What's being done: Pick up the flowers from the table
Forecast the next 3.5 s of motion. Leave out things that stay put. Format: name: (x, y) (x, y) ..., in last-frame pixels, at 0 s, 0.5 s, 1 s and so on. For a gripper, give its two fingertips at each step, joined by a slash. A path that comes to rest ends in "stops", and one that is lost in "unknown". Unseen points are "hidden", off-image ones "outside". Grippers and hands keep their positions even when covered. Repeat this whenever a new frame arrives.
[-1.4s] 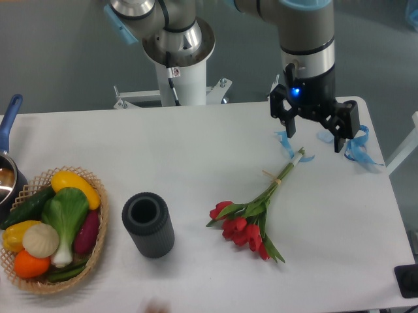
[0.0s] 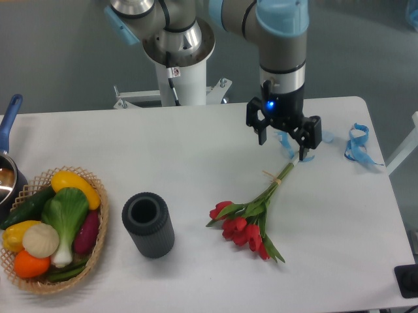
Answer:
red tulip bouquet: (255, 213) (255, 213) (255, 213) (255, 213) (256, 215) (262, 220) (267, 222) (272, 225)
black two-finger gripper: (262, 143)/(302, 159) (257, 160)/(294, 178) (251, 178)/(284, 198) (250, 191)/(276, 208) (256, 197)/(271, 206) (263, 199)/(272, 204) (266, 194)/(278, 199) (270, 190)/(284, 193)

